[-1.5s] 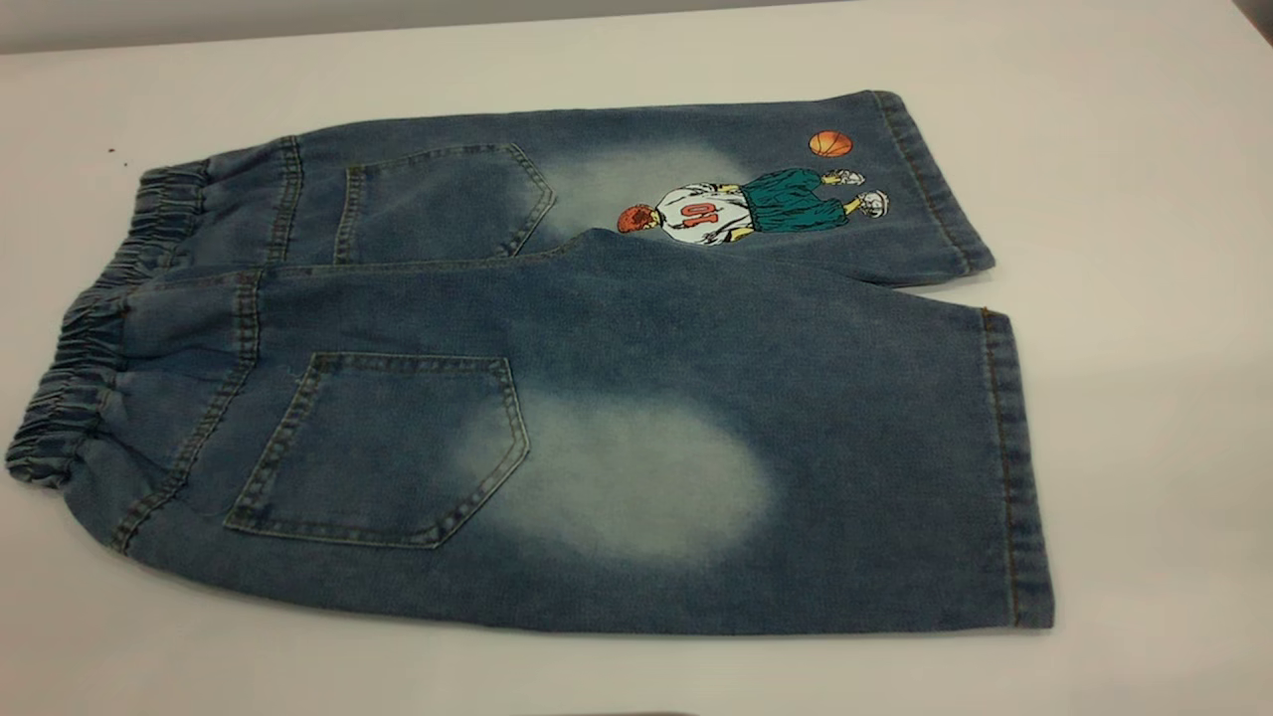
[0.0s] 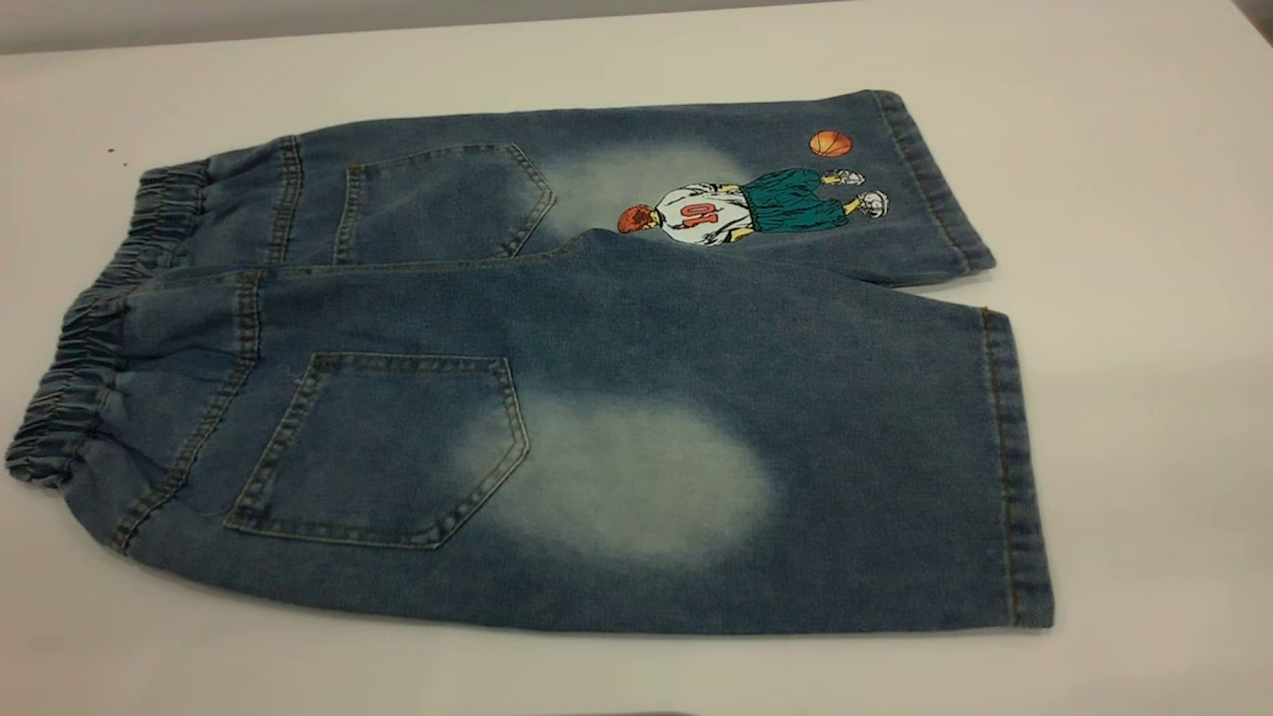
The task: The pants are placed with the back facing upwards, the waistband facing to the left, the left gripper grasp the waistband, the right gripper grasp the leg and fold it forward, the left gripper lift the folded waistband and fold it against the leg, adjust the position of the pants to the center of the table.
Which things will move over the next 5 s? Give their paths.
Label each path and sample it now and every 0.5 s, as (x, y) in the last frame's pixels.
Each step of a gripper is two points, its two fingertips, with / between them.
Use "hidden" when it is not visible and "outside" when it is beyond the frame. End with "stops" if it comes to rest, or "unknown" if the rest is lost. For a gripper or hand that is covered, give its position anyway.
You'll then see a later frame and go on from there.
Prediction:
robot's left gripper: outside outside outside outside outside/(101, 387) (39, 461)/(141, 430) (86, 449)/(121, 439) (127, 347)/(143, 343) (147, 327)/(163, 324) stops
robot's right gripper: outside outside outside (1245, 129)/outside (1243, 117)/outside (1241, 116)/outside (1240, 150)/outside (1148, 427)/(1240, 492) (1047, 529)/(1122, 586) (976, 588)/(1053, 656) (960, 576)/(1034, 647)

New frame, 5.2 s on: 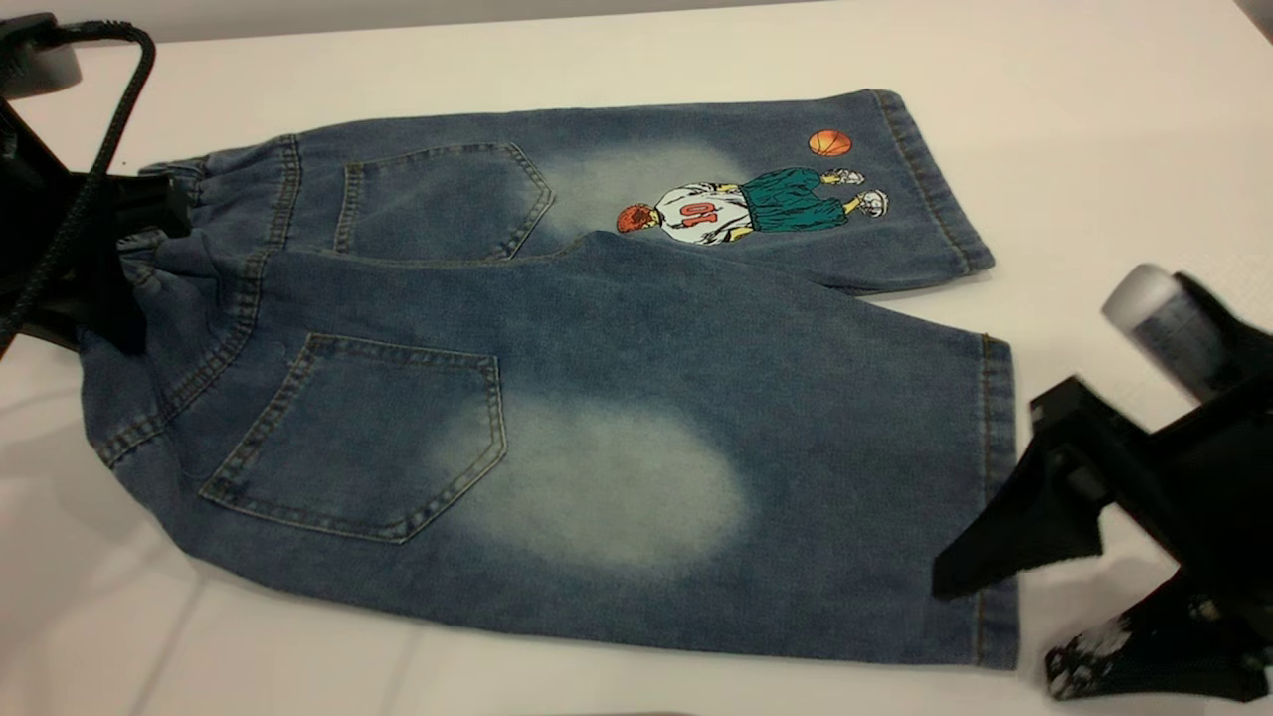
blue denim shorts: (561, 380) (561, 380) (557, 374) (547, 368) (473, 308) (516, 250) (537, 208) (533, 190) stops
robot's left gripper: (147, 327)/(163, 323) (148, 326)/(164, 323) (148, 326)/(164, 323) (146, 327)/(162, 324) (82, 276)/(100, 272) (56, 212)/(73, 203) (162, 176)/(171, 165) (229, 136)/(235, 124) (216, 134)/(230, 107) (196, 129)/(247, 62) (144, 145)/(219, 98)
robot's right gripper: (951, 583)/(1026, 653) (911, 572)/(987, 635) (853, 545)/(914, 608) (861, 543)/(866, 548) (759, 224)/(761, 231) (741, 11)/(743, 19) (789, 70)/(790, 76) (836, 73)/(837, 79) (847, 76)/(849, 87) (820, 34)/(838, 97) outside/(784, 45)

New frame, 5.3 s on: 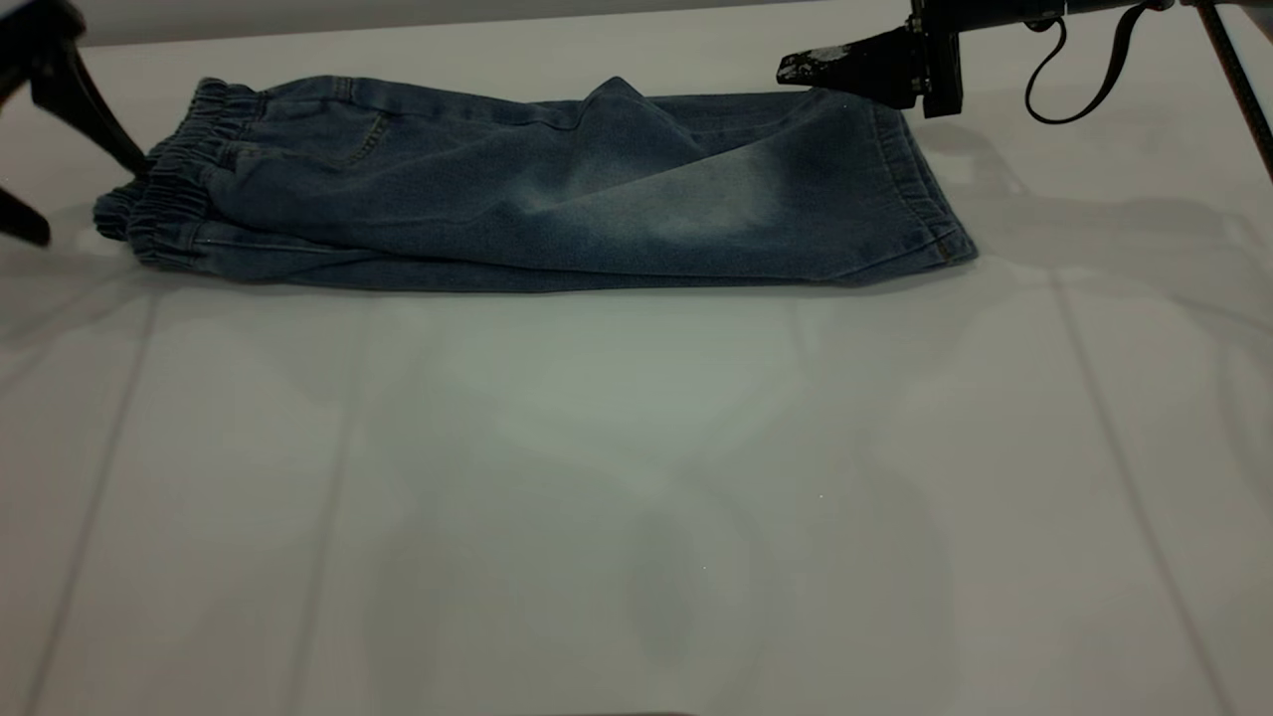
blue denim shorts: (535, 189) (535, 189) (537, 189) (548, 188) (554, 184) (549, 179) (550, 177) (616, 195) (651, 207) (657, 213) (662, 222)
robot's left gripper: (51, 218)/(128, 164) (117, 255)/(185, 197) (151, 261)/(213, 202) (194, 251)/(205, 241) (212, 77)/(224, 68) outside outside (578, 10)/(593, 5) (654, 161)/(701, 157) outside outside
robot's right gripper: outside/(783, 49) outside/(783, 49) outside/(782, 49) outside/(742, 53) (570, 83)/(629, 136) (419, 205)/(484, 251) outside outside outside outside outside

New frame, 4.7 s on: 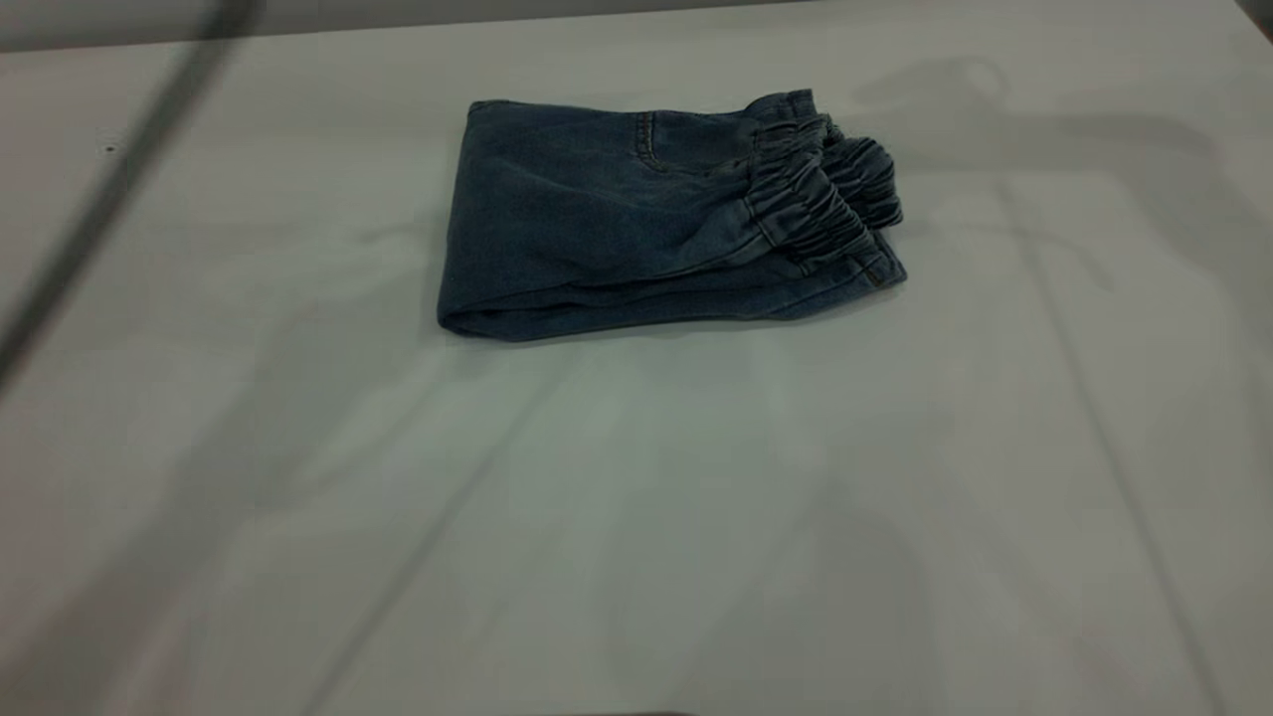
blue denim shorts: (658, 217) (664, 225) (669, 233) (610, 277) (594, 289) stops
robot's right gripper: outside (644, 41)/(719, 38) (666, 256)/(735, 231) (594, 330)/(663, 312) (486, 107)/(563, 97) outside outside outside outside outside outside

